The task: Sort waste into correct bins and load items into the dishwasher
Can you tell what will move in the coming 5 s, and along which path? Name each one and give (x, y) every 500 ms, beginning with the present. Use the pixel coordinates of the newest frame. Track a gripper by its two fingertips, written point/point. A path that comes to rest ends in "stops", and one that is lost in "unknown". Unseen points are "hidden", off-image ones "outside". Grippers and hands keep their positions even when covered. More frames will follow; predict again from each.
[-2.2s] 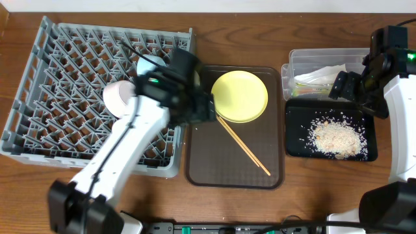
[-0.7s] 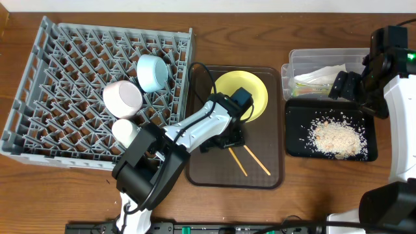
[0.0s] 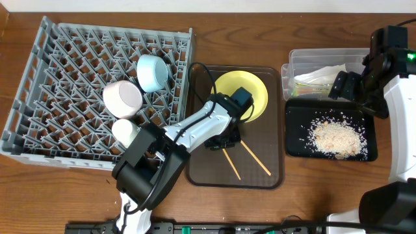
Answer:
wooden chopstick: (223, 149) (220, 148) (194, 117) (177, 96) (176, 93) (174, 90) (174, 89) (174, 89) (174, 89) hidden (178, 98)
wooden chopstick: (244, 146) (244, 146) (244, 146) (244, 146) (244, 146) (244, 146) (244, 146) (233, 148) (207, 129) (181, 104) (172, 91)
robot's left gripper: (218, 146)/(223, 145) (218, 145)/(219, 144) (201, 109)/(203, 109) (170, 85)/(173, 86) (177, 94)/(192, 96) (229, 131)/(245, 130) (238, 146)/(249, 145) (232, 146)/(234, 146) (205, 127)/(206, 127) (179, 95)/(181, 96) (162, 86)/(179, 90)

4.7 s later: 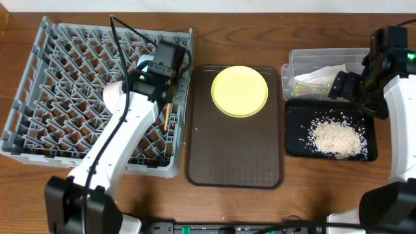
yellow plate: (239, 91) (239, 91) (239, 91) (239, 94) (237, 101) (235, 99) (229, 84) (207, 77) (186, 70) (178, 79) (178, 79)
robot's left gripper: (168, 87)/(171, 88) (171, 85)/(192, 90) (233, 86)/(249, 107) (239, 110)/(249, 128) (247, 126)/(249, 130) (246, 128)/(247, 129) (242, 91)/(243, 92) (198, 58)/(199, 58) (188, 59)/(189, 59) (158, 55)/(175, 51) (119, 96)/(149, 89)
robot's right gripper: (333, 96)/(367, 111) (333, 96)/(367, 111) (333, 96)/(367, 110) (333, 96)/(367, 110) (333, 96)/(367, 110) (333, 96)/(367, 111) (333, 96)/(367, 111) (333, 97)/(367, 111) (333, 97)/(367, 111) (332, 96)/(367, 111) (309, 66)/(343, 73)

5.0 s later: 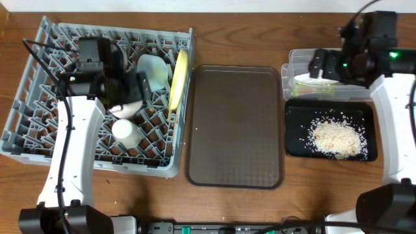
robot's left gripper: (119, 96)/(149, 89) (113, 134)/(145, 128) (111, 142)/(145, 142) (108, 144)/(144, 144) (108, 144)/(144, 144) (109, 144)/(144, 144) (109, 144)/(144, 144) (109, 144)/(144, 144) (108, 144)/(145, 144) (114, 145)/(148, 145) (114, 133)/(147, 132)
robot's right gripper: (309, 66)/(343, 73) (304, 87)/(337, 92) (316, 124)/(354, 128) (314, 157)/(351, 162) (316, 148)/(355, 151) (316, 125)/(356, 122) (303, 134)/(338, 132) stops

